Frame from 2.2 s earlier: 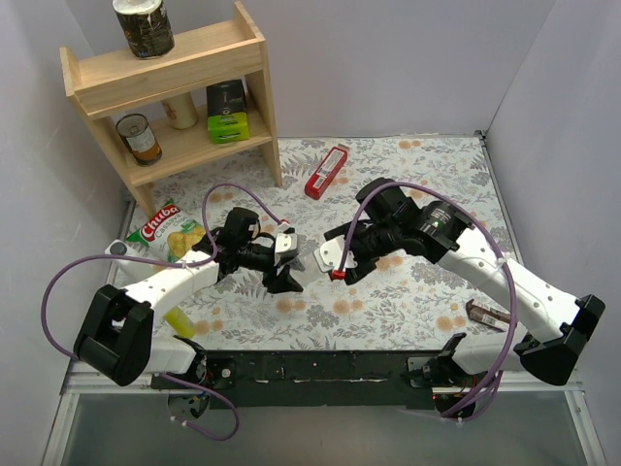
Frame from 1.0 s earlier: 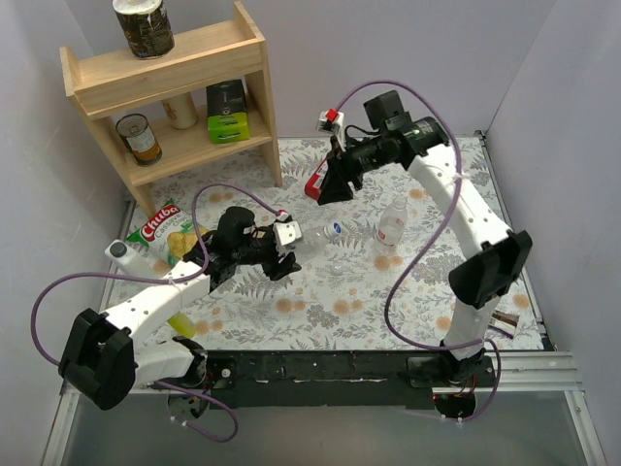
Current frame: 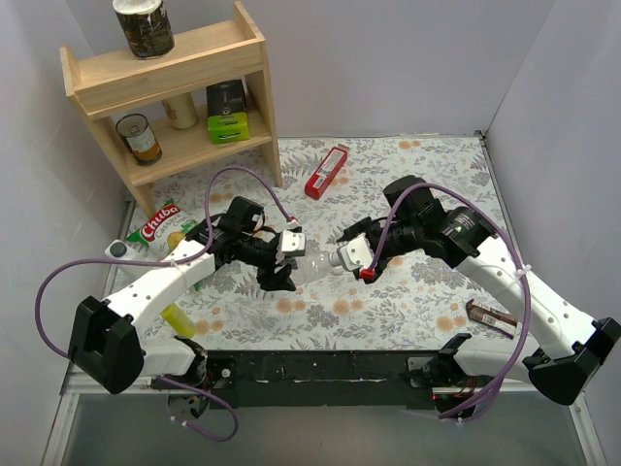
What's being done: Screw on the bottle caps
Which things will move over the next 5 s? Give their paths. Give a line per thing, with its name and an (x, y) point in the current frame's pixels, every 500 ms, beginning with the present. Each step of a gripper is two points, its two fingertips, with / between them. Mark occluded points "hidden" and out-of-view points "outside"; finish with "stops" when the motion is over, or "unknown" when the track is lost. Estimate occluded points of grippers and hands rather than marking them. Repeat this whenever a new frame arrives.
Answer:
clear plastic bottle: (315, 265) (316, 262) (312, 249) (305, 225) (306, 225) (310, 229) (310, 230) (310, 229) (309, 217) (304, 206) (307, 198)
blue bottle cap: hidden hidden hidden (330, 212) (330, 209) (331, 210) (331, 212) (329, 210) (325, 197) hidden hidden
robot's left gripper: (297, 270)/(296, 288) (300, 268)/(299, 286) (300, 257)/(302, 275) (284, 221)/(292, 238) (291, 235)/(296, 252) (297, 244)/(301, 260) (297, 245)/(301, 261) (297, 245)/(301, 261) (297, 231)/(307, 246) (295, 211)/(308, 224) (291, 218)/(307, 227)
robot's right gripper: (347, 265)/(337, 241) (347, 264)/(339, 247) (341, 247)/(337, 235) (326, 210)/(328, 207) (351, 220)/(350, 191) (340, 222)/(338, 194) (334, 219)/(331, 199) (327, 218)/(325, 209) (323, 200)/(325, 194) (311, 176)/(318, 171) (305, 174)/(313, 171)

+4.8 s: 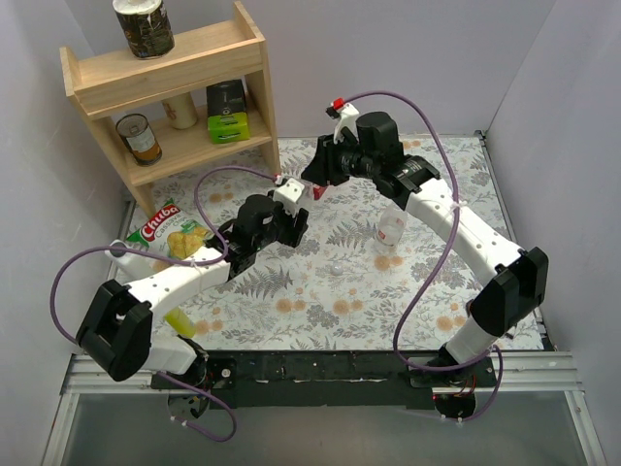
clear plastic bottle: (303, 201) (316, 192) (327, 187) (325, 198) (326, 201) stops
blue bottle cap: hidden hidden (328, 159) (326, 169) hidden hidden (331, 179) stops
clear bottle with red and white label: (391, 224) (391, 224) (391, 224) (391, 224) (391, 224) (391, 224) (391, 224) (391, 224) (385, 225) (361, 229) (348, 228)
robot's left gripper: (292, 216)/(307, 225) (283, 230)/(309, 252) (274, 262)/(292, 289) (273, 264)/(290, 291) (272, 265)/(289, 292) (272, 265)/(289, 292) (274, 269)/(291, 295) (277, 264)/(293, 291) (282, 264)/(295, 291) (319, 225)/(332, 255) (338, 235)/(353, 264)
robot's right gripper: (305, 173)/(313, 170) (327, 161)/(335, 156) (325, 166)/(331, 158) (324, 177)/(330, 169) (325, 185)/(332, 175) (321, 188)/(337, 165) (381, 165)/(405, 144) (386, 202)/(405, 185) (385, 207)/(392, 199) (359, 210)/(364, 199) (354, 202)/(360, 194)

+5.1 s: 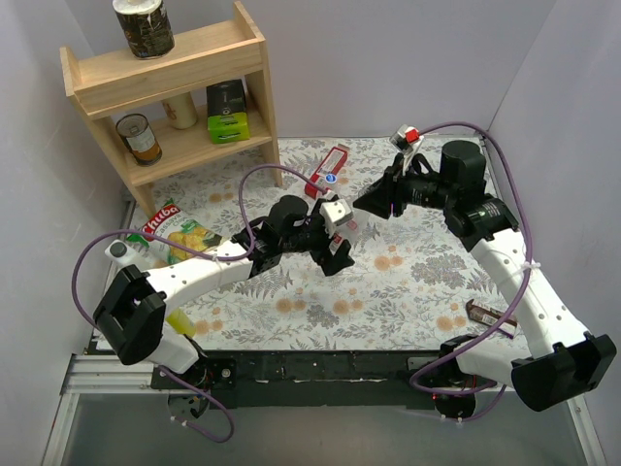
clear bottle with red and white label: (347, 227) (347, 226) (307, 237) (283, 255) (270, 244) (270, 241) (270, 240) (284, 254) (307, 265) (308, 268) (307, 270)
robot's left gripper: (338, 233)/(354, 261) (342, 233)/(352, 248) (297, 251)/(304, 266) (274, 269)/(281, 284) (263, 259)/(272, 271) (263, 258)/(272, 271) (263, 258)/(272, 270) (284, 267)/(289, 283) (313, 280)/(315, 296) stops
robot's right gripper: (354, 200)/(360, 193) (353, 198)/(359, 192) (363, 216)/(371, 191) (351, 279)/(346, 257) (342, 278)/(337, 259) (339, 274)/(335, 260) (337, 272)/(335, 263) (340, 240)/(339, 227) (320, 237)/(316, 225) (321, 255)/(316, 243) (317, 261)/(310, 249)

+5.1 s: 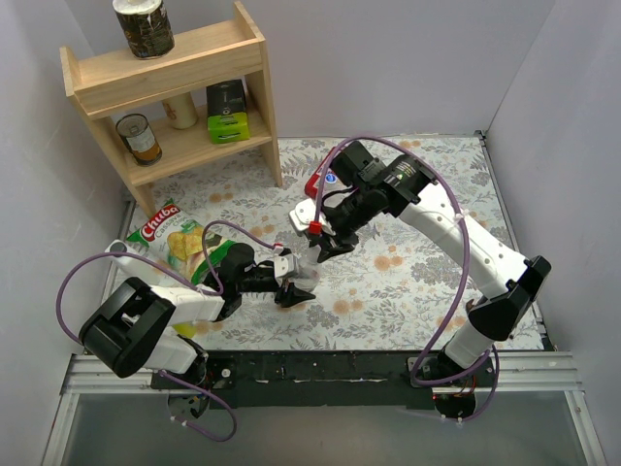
clear bottle with red and white label: (307, 270) (306, 272) (305, 266) (305, 259) (308, 260) (309, 258) (310, 255) (312, 253) (315, 259) (316, 265) (314, 266)
robot's left gripper: (314, 278)/(316, 295) (313, 281)/(315, 297) (310, 276)/(315, 292) (313, 269)/(318, 284) (314, 271)/(319, 286) (315, 273)/(320, 287) (316, 272)/(321, 285) (312, 265)/(318, 278) (315, 272)/(314, 288) (313, 276)/(311, 292) (313, 276)/(311, 292)
robot's right gripper: (316, 261)/(310, 249) (317, 262)/(311, 251) (314, 254)/(312, 243) (321, 254)/(322, 223) (315, 245)/(312, 211) (314, 260)/(304, 226) (320, 259)/(312, 224) (342, 275)/(337, 243) (341, 251)/(327, 222) (345, 260)/(328, 238) (338, 261)/(326, 247)

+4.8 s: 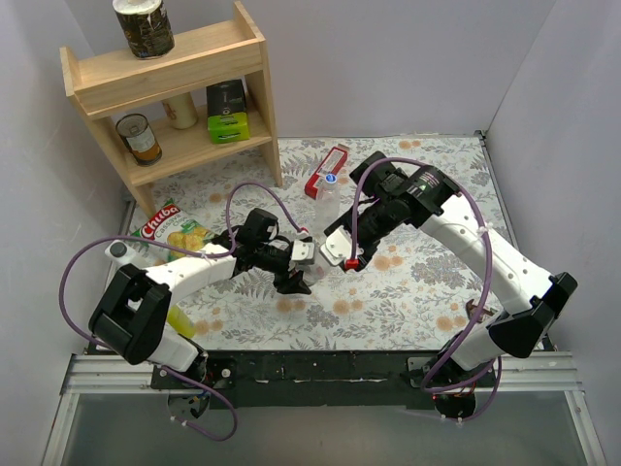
clear bottle with red and white label: (314, 265) (314, 267) (310, 255) (307, 252) (314, 265) (314, 267) (314, 265) (314, 263) (315, 259) (315, 247) (310, 241)
white bottle cap: hidden hidden hidden (323, 238) (333, 254) (333, 257) hidden hidden hidden hidden (314, 217)
robot's left gripper: (314, 276)/(312, 292) (313, 277)/(311, 293) (300, 272)/(305, 286) (298, 263)/(304, 278) (306, 272)/(307, 289) (308, 273)/(307, 291) (310, 274)/(309, 292) (310, 273)/(310, 289) (310, 271)/(310, 288) (304, 252)/(311, 267) (308, 255)/(317, 268)
robot's right gripper: (340, 261)/(327, 244) (336, 259)/(329, 252) (322, 246)/(320, 237) (314, 240)/(320, 228) (347, 263)/(335, 234) (340, 257)/(328, 234) (338, 267)/(324, 247) (335, 267)/(322, 249) (334, 260)/(326, 248) (321, 232)/(319, 222) (317, 206)/(322, 189)

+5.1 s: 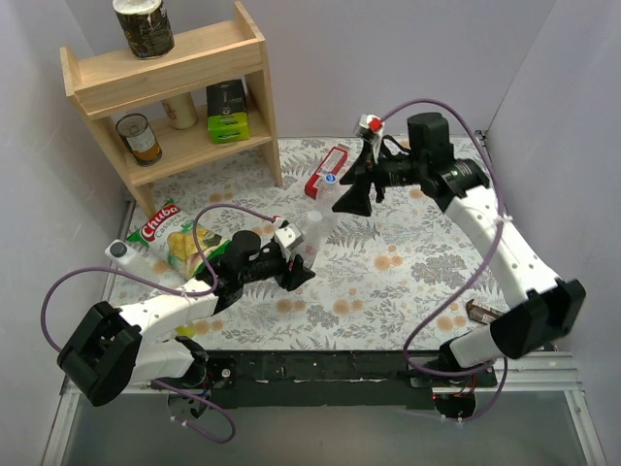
clear bottle with red and white label: (309, 241) (310, 240) (313, 240) (318, 235) (349, 226) (393, 206) (395, 196) (395, 197) (393, 206) stops
robot's left gripper: (307, 260)/(315, 273) (312, 257)/(320, 270) (315, 252)/(323, 266) (313, 241)/(330, 266) (297, 251)/(316, 276) (291, 266)/(306, 293) (289, 273)/(303, 300) stops
robot's right gripper: (330, 206)/(337, 182) (314, 215)/(317, 191) (303, 216)/(304, 202) (309, 210)/(311, 201) (356, 213)/(359, 202) (393, 188)/(399, 178) (389, 177)/(395, 167) (389, 181)/(395, 172) (388, 185)/(395, 177) (387, 190)/(396, 179) (387, 175)/(406, 155)

